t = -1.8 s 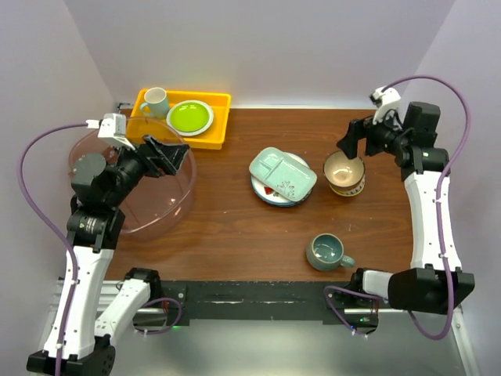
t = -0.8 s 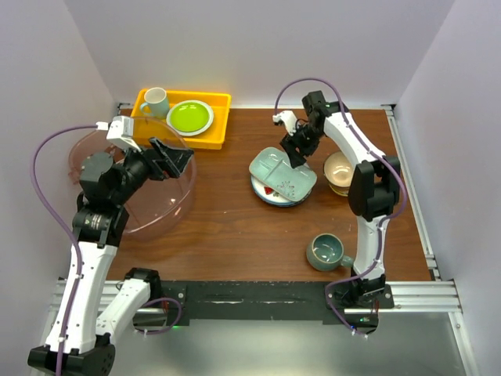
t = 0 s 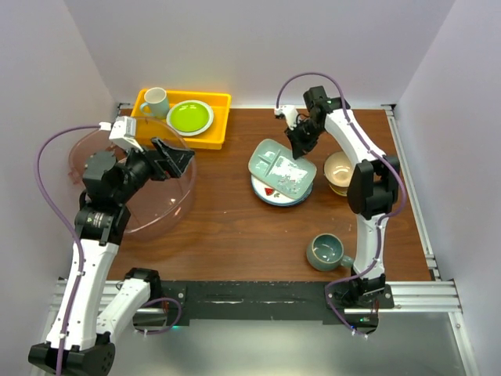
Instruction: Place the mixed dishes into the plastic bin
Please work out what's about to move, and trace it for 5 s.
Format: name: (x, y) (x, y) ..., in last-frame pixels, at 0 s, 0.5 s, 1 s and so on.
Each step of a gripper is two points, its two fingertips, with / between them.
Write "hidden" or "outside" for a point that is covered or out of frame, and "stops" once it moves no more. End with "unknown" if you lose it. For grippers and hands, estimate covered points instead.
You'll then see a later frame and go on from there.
mint green divided tray: (282, 169) (283, 163) (282, 164) (280, 166) (278, 166) (279, 164) (279, 163) (279, 164) (269, 167) (235, 154) (203, 149)
robot's left gripper: (170, 152)/(193, 151) (183, 156)/(200, 152) (213, 164)/(230, 160) (235, 172)/(252, 167) (249, 181)/(268, 175) (252, 182)/(271, 177) (257, 185)/(276, 178) (263, 182)/(274, 178) (263, 179)/(264, 179) (226, 172)/(227, 171) (194, 167)/(195, 167)
robot's right gripper: (295, 157)/(295, 157) (298, 152)/(299, 151) (299, 158)/(300, 158) (298, 161)/(298, 161) (296, 164)/(296, 164) (297, 165)/(297, 165) (297, 163)/(297, 164) (297, 165)/(297, 165) (296, 166)/(297, 166) (295, 168)/(302, 163) (295, 172)/(304, 164)

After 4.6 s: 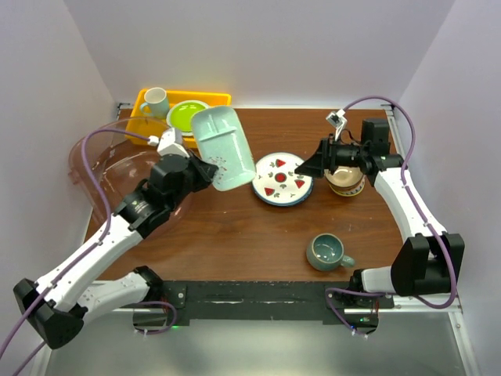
mint green divided tray: (223, 148) (194, 149) (163, 148) (147, 154) (155, 166) (159, 171) (161, 175) stops
robot's left gripper: (215, 167)/(215, 166) (187, 166)/(187, 165) (156, 163)/(156, 163) (143, 171)/(144, 170) (151, 182)/(152, 181) (156, 185)/(157, 185) (151, 191)/(163, 177) (136, 186)/(155, 169) (131, 182)/(151, 166) (133, 173)/(153, 158) (139, 165)/(158, 151)
robot's right gripper: (295, 170)/(303, 164) (296, 172)/(304, 164) (296, 174)/(304, 166) (296, 175)/(304, 167) (296, 176)/(305, 168) (296, 177)/(305, 169) (296, 177)/(306, 169) (297, 178)/(307, 169) (301, 179)/(311, 168) (301, 182)/(312, 169) (298, 182)/(309, 169)

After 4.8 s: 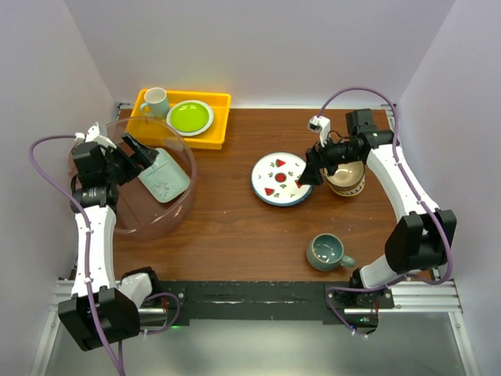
robot's left gripper: (136, 166)/(156, 152) (146, 160)/(166, 148) (156, 151)/(176, 142) (160, 150)/(180, 141) (165, 144)/(185, 137) (177, 144)/(197, 139) (190, 146)/(210, 142) (203, 148)/(224, 146) (211, 151)/(233, 149) (213, 155)/(234, 153) (214, 158)/(235, 155)
robot's right gripper: (299, 182)/(310, 168) (296, 181)/(307, 167) (295, 182)/(307, 167) (295, 183)/(306, 169) (294, 184)/(306, 170) (294, 184)/(306, 170) (295, 185)/(307, 170) (296, 182)/(309, 168) (296, 168)/(307, 159) (301, 165)/(303, 164) (303, 159)/(303, 159)

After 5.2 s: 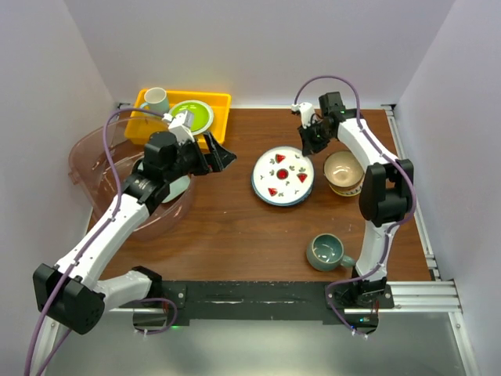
robot's left gripper: (214, 159)/(235, 156) (215, 162)/(236, 158) (216, 164)/(237, 161) (217, 164)/(237, 161) (219, 167)/(239, 164) (234, 167)/(254, 166) (245, 166)/(262, 168) (248, 162)/(264, 166) (244, 165)/(259, 168) stops
robot's right gripper: (303, 154)/(304, 154) (303, 149)/(304, 149) (303, 148)/(303, 148) (303, 147)/(303, 147) (303, 147)/(303, 147) (302, 147)/(302, 147) (299, 146)/(299, 145) stops

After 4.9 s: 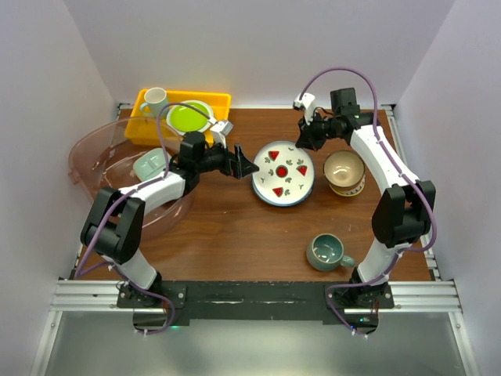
white watermelon-pattern plate: (283, 172) (282, 172) (282, 172) (283, 172) (285, 172) (287, 169) (276, 158) (248, 159) (223, 148) (200, 137) (184, 129)
robot's left gripper: (243, 161)/(258, 168) (245, 160)/(259, 168) (247, 160)/(260, 168) (251, 159)/(263, 166) (260, 160)/(265, 163) (264, 162)/(264, 162) (249, 154)/(250, 154) (215, 162)/(216, 162) (193, 160)/(193, 160) (175, 149)/(175, 149) (161, 144)/(162, 143)
robot's right gripper: (296, 145)/(296, 145) (296, 145)/(296, 145) (294, 145)/(294, 145) (292, 145)/(293, 144) (291, 145)/(291, 144) (290, 135)/(290, 135) (292, 135)/(305, 123) (303, 140)/(315, 127) (303, 152)/(315, 141) stops

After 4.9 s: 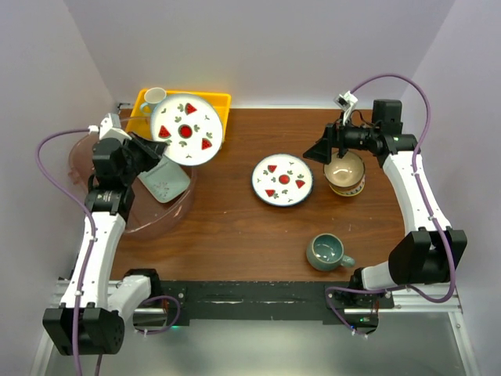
white watermelon-pattern plate: (186, 129) (168, 129) (156, 133) (138, 142) (148, 164) (150, 167) (153, 170) (153, 174) stops
robot's left gripper: (163, 144)/(164, 143) (146, 144)/(147, 144) (138, 149)/(138, 148) (122, 159)/(123, 158) (134, 180)/(134, 179) (140, 185)/(141, 184) (137, 187)/(142, 175) (140, 199)/(148, 178) (133, 199)/(144, 176) (123, 191)/(136, 167) (126, 174)/(141, 152)

